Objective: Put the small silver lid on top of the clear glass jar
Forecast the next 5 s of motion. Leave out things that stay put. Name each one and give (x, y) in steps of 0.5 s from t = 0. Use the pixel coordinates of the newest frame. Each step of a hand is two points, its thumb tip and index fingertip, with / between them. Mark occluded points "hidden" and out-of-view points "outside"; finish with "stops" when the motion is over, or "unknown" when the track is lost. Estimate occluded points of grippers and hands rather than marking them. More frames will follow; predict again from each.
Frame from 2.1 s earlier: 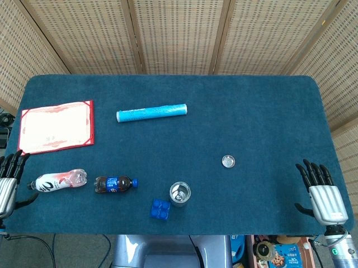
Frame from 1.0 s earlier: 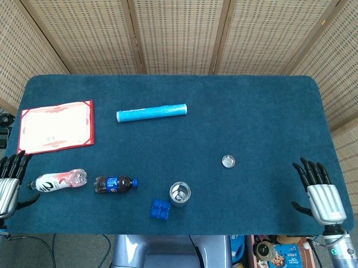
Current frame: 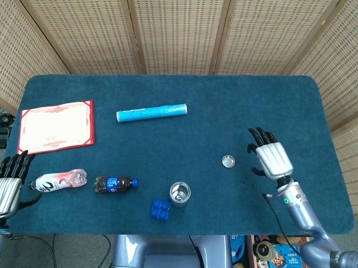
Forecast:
left robot hand: (42, 194)/(35, 155) (44, 194)/(37, 155) (45, 194)/(40, 155) stops
right robot hand: (252, 169)/(248, 152) (239, 165)/(237, 154) (232, 164)/(229, 154) (229, 163)/(225, 155) (230, 163)/(228, 155) (230, 163)/(228, 155) (229, 164)/(227, 156) (229, 164)/(227, 156) (229, 165)/(227, 157) (228, 164)/(225, 156) (227, 164)/(224, 154)

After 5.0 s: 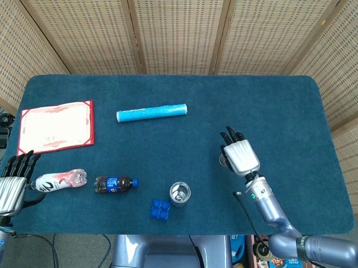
small silver lid: (226, 160) (219, 162) (207, 175) (197, 187) (189, 190) (181, 194) (177, 193) (175, 191) (179, 192) stops
right robot hand: (227, 164)/(224, 154) (220, 165)/(216, 154) (209, 180)/(203, 167) (199, 192)/(192, 179) (192, 195)/(184, 182) (185, 198)/(175, 186) (180, 198)/(169, 185) (178, 196)/(166, 183) (182, 194)/(169, 178) (205, 184)/(192, 158) (257, 182)/(251, 146)

